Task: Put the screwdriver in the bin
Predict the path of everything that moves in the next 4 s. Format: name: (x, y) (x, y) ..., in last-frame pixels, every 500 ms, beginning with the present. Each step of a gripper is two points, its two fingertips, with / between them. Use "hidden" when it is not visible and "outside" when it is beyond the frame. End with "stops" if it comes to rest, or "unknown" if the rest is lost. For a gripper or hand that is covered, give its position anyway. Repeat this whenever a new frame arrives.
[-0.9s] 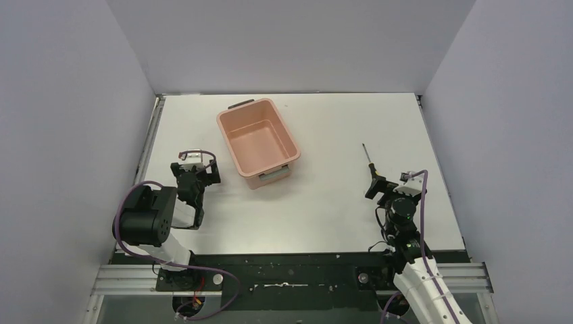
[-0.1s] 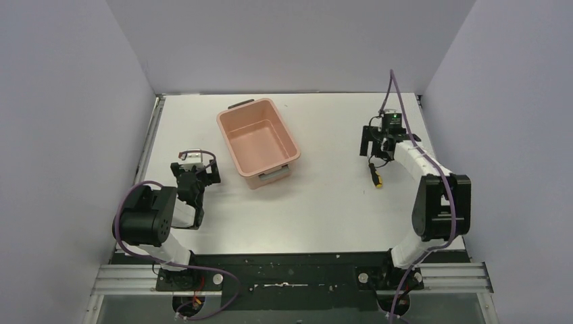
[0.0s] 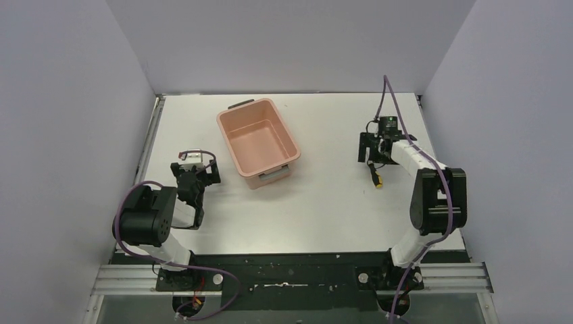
black and yellow screwdriver: (372, 166) (372, 166) (358, 126) (321, 110) (294, 128) (267, 146) (258, 151) stops
right gripper: (361, 160)/(389, 162) (370, 168)/(378, 168) (355, 129)/(362, 129) (317, 115)/(326, 114) (290, 133)/(302, 131) (262, 150)/(278, 147) (276, 138)/(307, 135) (320, 146)/(363, 144) (351, 177)/(395, 176)

